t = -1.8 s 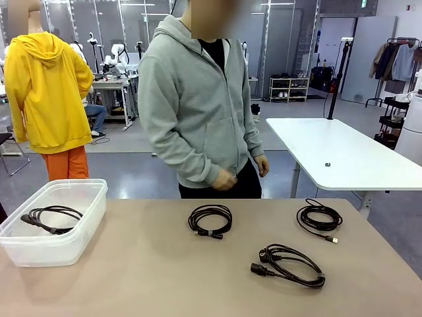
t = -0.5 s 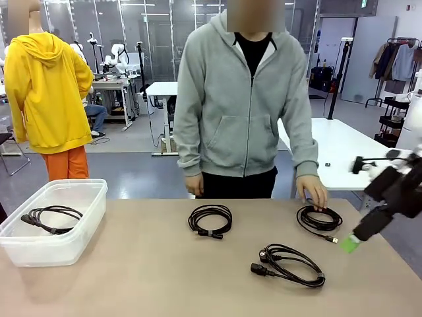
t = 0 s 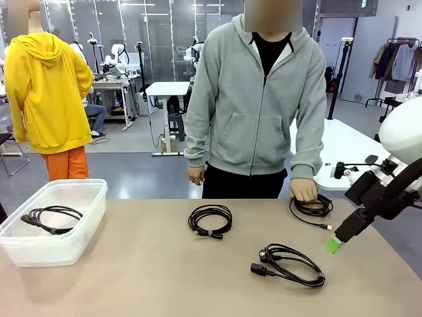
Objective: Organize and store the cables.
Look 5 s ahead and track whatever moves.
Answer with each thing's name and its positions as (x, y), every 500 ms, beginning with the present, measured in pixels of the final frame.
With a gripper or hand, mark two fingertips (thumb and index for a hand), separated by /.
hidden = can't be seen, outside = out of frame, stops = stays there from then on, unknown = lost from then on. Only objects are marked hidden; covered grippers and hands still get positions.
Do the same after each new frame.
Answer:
black power cord: (289, 266) (289, 266) (289, 266) (289, 266) (289, 266) (289, 266) (290, 266) (292, 267) (292, 264) (293, 259) (297, 255)
black USB cable: (312, 207) (303, 195) (270, 157) (248, 136) (248, 130) (256, 130) (261, 129) (267, 130) (267, 129) (264, 130) (259, 136)
hand on the left: (202, 180)/(199, 185) (213, 187)/(211, 193) (224, 173)/(225, 179) (246, 146)/(245, 161) (251, 135)/(252, 143) (250, 135)/(253, 146) (253, 133)/(257, 145) (258, 132)/(262, 143) (257, 129)/(261, 140) (257, 129)/(259, 139) (259, 139)/(255, 147)
hand on the right: (293, 197)/(301, 201) (286, 186)/(295, 190) (264, 147)/(270, 145) (240, 121)/(247, 119) (242, 113)/(248, 113) (255, 119)/(259, 115) (258, 118)/(263, 115) (263, 123)/(270, 122) (260, 123)/(269, 125) (256, 125)/(266, 128) (257, 131)/(263, 135)
robot's right gripper: (341, 241)/(329, 249) (342, 243)/(324, 247) (341, 258)/(312, 259) (342, 265)/(310, 265) (341, 268)/(308, 267) (340, 277)/(307, 276) (333, 279)/(313, 279) (326, 280)/(320, 280) (325, 279)/(321, 279) (326, 257)/(321, 256) (329, 255)/(323, 254)

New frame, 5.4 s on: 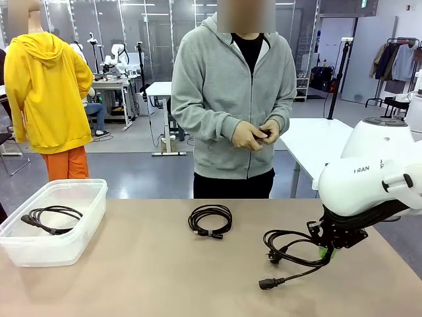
black power cord: (296, 256) (255, 260) (214, 263) (181, 267) (183, 273) stops
black USB cable: (260, 134) (261, 132) (261, 130) (262, 127) (262, 120) (259, 120) (257, 121) (255, 127) (262, 131) (263, 131) (258, 114)
hand on the left: (266, 135)/(261, 147) (265, 133)/(263, 143) (264, 131)/(265, 140) (263, 126)/(266, 134) (263, 116)/(266, 123) (263, 112)/(270, 122) (259, 113)/(264, 119) (259, 119)/(259, 126) (265, 128)/(262, 136) (266, 130)/(264, 137) (268, 95)/(265, 104)
hand on the right: (260, 128)/(263, 137) (261, 126)/(264, 135) (261, 124)/(266, 134) (262, 122)/(267, 130) (265, 117)/(266, 122) (264, 113)/(266, 119) (262, 112)/(264, 118) (259, 116)/(260, 122) (264, 125)/(266, 132) (268, 127)/(268, 134) (268, 98)/(267, 104)
robot's left gripper: outside outside outside outside outside outside outside outside outside outside (22, 219)/(35, 189)
robot's right gripper: (329, 256)/(323, 255) (295, 256)/(289, 256) (239, 253)/(233, 253) (212, 262)/(207, 262) (221, 270)/(200, 270) (226, 264)/(198, 264) (255, 238)/(224, 241) (316, 223)/(295, 232) (339, 201)/(320, 212) (335, 205)/(316, 216) (363, 199)/(348, 209)

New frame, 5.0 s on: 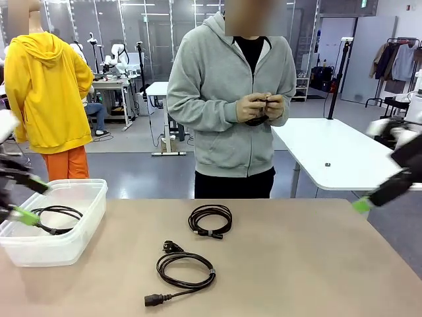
black USB cable: (258, 114) (276, 121) (301, 126) (309, 128) (311, 130) (305, 133) (287, 134) (270, 135) (263, 135) stops
small grey cable tie: (328, 164) (328, 164) (328, 164) (328, 164) (328, 164) hidden hidden (269, 131) (269, 130) (268, 127) (269, 127)
hand on the left: (268, 95)/(265, 104) (284, 116)/(285, 122) (315, 124)/(315, 128) (329, 153)/(327, 159) (324, 152)/(322, 158) (310, 137)/(308, 144) (293, 131)/(291, 138) (275, 126)/(274, 132) (268, 124)/(268, 130) stops
hand on the right: (268, 98)/(267, 104) (282, 112)/(286, 118) (312, 119)/(316, 122) (313, 125)/(320, 125) (317, 127)/(325, 128) (315, 128)/(323, 133) (297, 127)/(302, 133) (279, 127)/(282, 133) (272, 126)/(272, 132) (270, 124)/(270, 129) (270, 123)/(270, 127)
robot's left gripper: (22, 219)/(35, 189) (126, 233)/(130, 210) (185, 242)/(177, 221) (180, 237)/(171, 217) (199, 261)/(187, 240) (221, 269)/(208, 248) (221, 260)/(199, 241) (234, 257)/(203, 248) (230, 264)/(199, 254) (229, 266)/(198, 256) (224, 274)/(191, 269)
robot's right gripper: (363, 199)/(348, 209) outside outside stops

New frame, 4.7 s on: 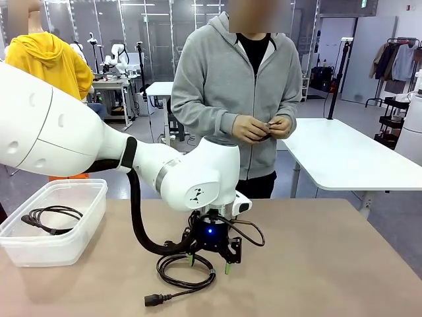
black power cord: (183, 273) (183, 273) (183, 273) (182, 273) (180, 273) (179, 271) (182, 268) (184, 256) (178, 233) (131, 182) (56, 165)
black USB cable: (264, 133) (262, 133) (262, 131) (260, 130) (258, 129) (256, 131) (255, 131) (255, 130) (256, 130) (257, 131) (258, 132)
small grey cable tie: (268, 125) (270, 127) (266, 129) (265, 126) (266, 122) (265, 122) (265, 122) (265, 119) (264, 116) stops
hand on the left: (266, 125)/(268, 131) (268, 126)/(269, 130) (263, 128)/(264, 131) (262, 125)/(264, 128) (263, 122)/(265, 125) (262, 121)/(264, 125) (263, 122)/(265, 125) (262, 119)/(264, 122) (262, 116)/(264, 120) stops
hand on the right: (270, 123)/(270, 127) (271, 123)/(271, 127) (267, 125)/(265, 130) (266, 123)/(264, 128) (267, 119)/(265, 127) (266, 119)/(265, 124) (266, 118)/(266, 123) (265, 116)/(265, 121) (265, 113)/(265, 119) stops
robot's left gripper: (227, 270)/(195, 262) (224, 272)/(192, 268) (225, 274)/(194, 271) (222, 275)/(198, 273) (213, 275)/(206, 274) (213, 272)/(207, 271) (215, 257)/(209, 256) (216, 257)/(210, 256) (213, 220)/(207, 219) (162, 166)/(156, 166) (76, 148)/(70, 147)

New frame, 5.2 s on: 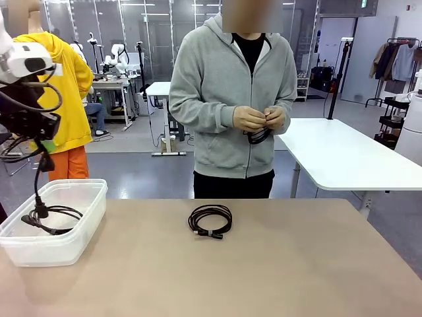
black power cord: (28, 165) (20, 168) (24, 174) (36, 194) (38, 223) (46, 228) (45, 233) stops
black USB cable: (258, 132) (258, 132) (258, 133) (260, 133) (260, 129) (261, 129) (269, 132) (268, 153) (297, 203) (319, 244) (321, 250)
small grey cable tie: (266, 116) (265, 117) (264, 116) (265, 117) (270, 119) (271, 124) (270, 131) (265, 152) (284, 206) (300, 249) (300, 249)
hand on the left: (264, 116)/(266, 120) (262, 116)/(265, 120) (262, 116)/(264, 120) (262, 115)/(265, 121) (266, 117)/(269, 122) (269, 122)/(270, 129) (269, 128)/(268, 137) (263, 147)/(262, 157) (224, 165)/(222, 173) (193, 182)/(190, 188) (195, 195)/(190, 200)
hand on the right: (266, 112)/(266, 119) (265, 112)/(266, 118) (265, 111)/(265, 118) (266, 112)/(267, 118) (270, 116)/(272, 120) (272, 120)/(274, 125) (272, 128)/(272, 137) (276, 150)/(279, 156) (309, 196)/(320, 204) (328, 227)/(344, 235) (296, 197)/(303, 204)
robot's left gripper: (55, 149)/(49, 148) (42, 154)/(36, 153) (46, 160)/(40, 159) (56, 183)/(50, 181) (65, 210)/(53, 208) (70, 208)/(51, 205) (77, 205)/(47, 201) (78, 205)/(47, 201) (77, 205)/(47, 201) (77, 205)/(47, 201) (81, 174)/(57, 169)

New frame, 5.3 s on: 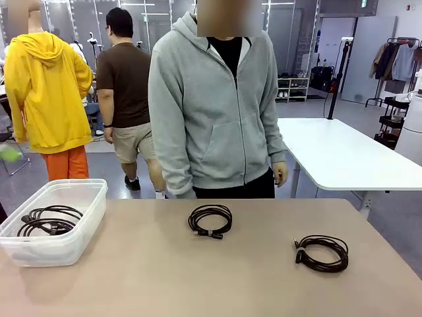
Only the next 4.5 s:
hand on the left: (195, 202)/(190, 207) (196, 192)/(192, 198) (197, 183)/(194, 189) (188, 182)/(186, 187) (173, 186)/(170, 192) (160, 187)/(159, 192) (162, 185)/(161, 190) (166, 188)/(164, 194) (171, 191)/(168, 196) (170, 190)/(167, 195)
hand on the right: (276, 180)/(278, 186) (274, 185)/(276, 191) (271, 191)/(274, 196) (260, 192)/(263, 196) (243, 188)/(245, 193) (230, 192)/(233, 197) (238, 192)/(241, 197) stops
passerby's left hand: (112, 138)/(110, 143) (104, 124)/(102, 129) (96, 110)/(93, 115) outside outside outside outside outside outside outside
robot's left gripper: (22, 160)/(16, 154) outside outside outside outside (82, 215)/(102, 190) (133, 218)/(148, 196) (132, 218)/(147, 196) (164, 224)/(170, 204) (200, 234)/(198, 215)

